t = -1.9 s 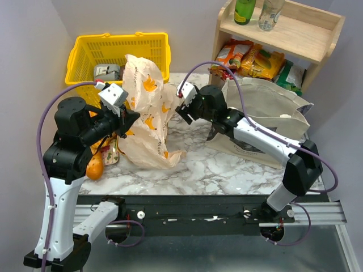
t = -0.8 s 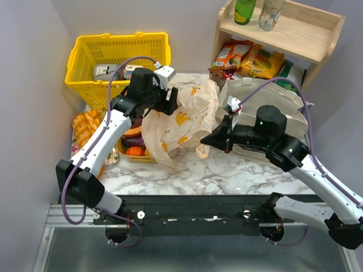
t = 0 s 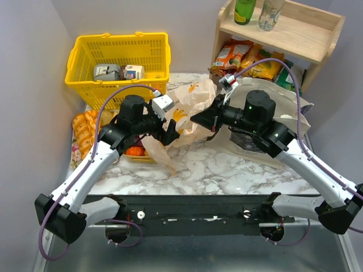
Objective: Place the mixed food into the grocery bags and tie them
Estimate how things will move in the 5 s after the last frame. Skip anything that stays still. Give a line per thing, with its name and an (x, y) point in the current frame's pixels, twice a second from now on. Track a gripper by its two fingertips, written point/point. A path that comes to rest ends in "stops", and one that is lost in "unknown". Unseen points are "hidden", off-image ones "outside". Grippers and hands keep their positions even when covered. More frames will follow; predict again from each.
banana-print plastic bag: (181, 120) (181, 123) (184, 127) (192, 134) (191, 138) (183, 139) (180, 143) (194, 145) (206, 151) (211, 156) (210, 157)
robot's left gripper: (167, 121)/(180, 135) (174, 123)/(184, 139) (182, 125)/(192, 139) (194, 132)/(194, 132) (183, 128)/(183, 128) (183, 130)/(183, 130) (176, 137)/(176, 137) (175, 143)/(175, 143) (145, 116)/(163, 117) (136, 128)/(152, 128) (146, 146)/(161, 147)
robot's right gripper: (191, 118)/(191, 118) (195, 115)/(195, 115) (196, 115)/(196, 115) (205, 96)/(205, 96) (213, 105)/(230, 95) (204, 144)/(216, 139) (198, 138)/(200, 138) (229, 139)/(229, 139) (233, 130)/(233, 130) (229, 130)/(229, 130) (225, 130)/(225, 130)

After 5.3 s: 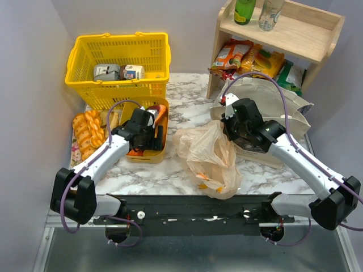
robot's left gripper: (147, 147)/(162, 148) (155, 143)/(157, 143) (141, 142)/(153, 142) (140, 147)/(157, 146) (144, 155)/(161, 152) (146, 154)/(162, 152) (147, 140)/(149, 140) (141, 144)/(154, 144) (145, 152)/(161, 143) (148, 152)/(161, 141) (154, 153)/(162, 143)
robot's right gripper: (224, 131)/(224, 131) (224, 131)/(224, 131) (223, 131)/(223, 131) (222, 130)/(222, 130) (221, 131)/(221, 131) (220, 132)/(220, 132) (219, 131)/(219, 131) (219, 132)/(219, 132) (216, 133)/(216, 133) stops

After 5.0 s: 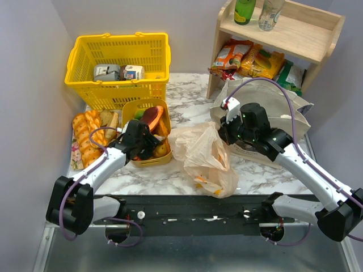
banana-print plastic bag: (204, 157) (204, 156) (203, 154) (202, 146) (200, 140) (198, 138) (196, 136) stops
round yellow-orange fruit: (159, 150) (159, 145) (156, 139) (173, 148) (188, 157) hidden hidden (191, 145) (191, 148) stops
robot's left gripper: (153, 153)/(162, 143) (153, 148)/(163, 140) (149, 140)/(160, 135) (165, 136)/(177, 140) (187, 156)/(194, 166) (193, 143)/(204, 151) (179, 125)/(193, 129) (181, 127)/(197, 138) (140, 120)/(158, 126) (143, 136)/(153, 139) (142, 146)/(155, 151)
robot's right gripper: (216, 133)/(216, 133) (216, 133)/(216, 133) (216, 130)/(216, 130) (209, 115)/(209, 115) (208, 112)/(208, 112) (209, 112)/(209, 112) (210, 114)/(210, 114) (212, 114)/(212, 114) (215, 114)/(215, 114) (214, 115)/(214, 115) (212, 115)/(212, 115)

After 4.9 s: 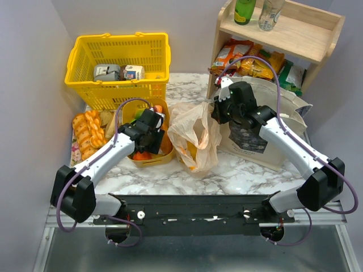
purple eggplant: (146, 146) (145, 145) hidden hidden (148, 141) (160, 143) (183, 147) (187, 133) (194, 136) (196, 138) (197, 138)
maroon and orange meat slab: (145, 121) (147, 121) (147, 121) (149, 121) (153, 123) (157, 126) (158, 128) stops
robot's left gripper: (144, 147)/(156, 151) (137, 142)/(154, 147) (140, 147)/(154, 148) (144, 147)/(152, 147) (152, 143)/(158, 143) (156, 146)/(161, 146) (175, 155)/(178, 157) (179, 141)/(184, 141) (171, 132)/(187, 134) (132, 141)/(150, 138) (135, 150)/(148, 151)

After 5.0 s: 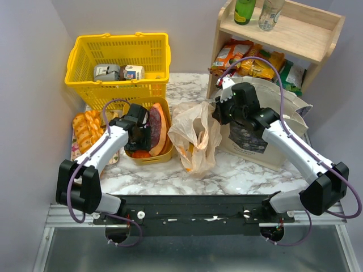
small orange pumpkin: (140, 154) (140, 154) (143, 153) (157, 148) (172, 143) (179, 141) (186, 138) (194, 137) (198, 139) (196, 138) (195, 137)
robot's left gripper: (135, 151)/(148, 151) (134, 151)/(150, 153) (140, 151)/(147, 152) (143, 130)/(152, 131) (164, 136)/(172, 139) (190, 142)/(196, 148) (183, 126)/(192, 130) (179, 125)/(196, 135) (179, 115)/(194, 131) (194, 128)/(205, 144) (194, 125)/(205, 142)
robot's right gripper: (214, 115)/(214, 115) (214, 115)/(214, 115) (214, 115)/(214, 115) (214, 115)/(214, 115) (214, 115)/(214, 115) (214, 115)/(214, 115) (214, 115)/(214, 115) (214, 114)/(214, 114) (210, 108)/(210, 108) (204, 105)/(204, 105) (202, 105)/(202, 105)

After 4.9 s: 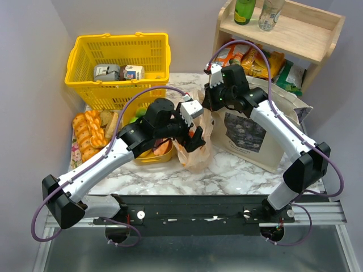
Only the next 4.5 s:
purple eggplant: hidden (194, 142) hidden hidden hidden hidden (187, 133) hidden (195, 142) hidden
robot's left gripper: (194, 126)/(205, 142) (192, 112)/(204, 131) (194, 121)/(204, 139) (188, 124)/(200, 141) (181, 127)/(186, 132) (182, 122)/(182, 122) (179, 108)/(179, 108) (177, 103)/(177, 103) (174, 102)/(174, 102) (162, 93)/(179, 106)
robot's right gripper: (203, 105)/(203, 105) (202, 105)/(202, 105) (202, 105)/(202, 105) (202, 104)/(202, 104) (201, 104)/(201, 104) (201, 110)/(213, 103) (200, 137)/(208, 130) (176, 142)/(187, 134) (193, 156)/(197, 154) (214, 140)/(214, 140)

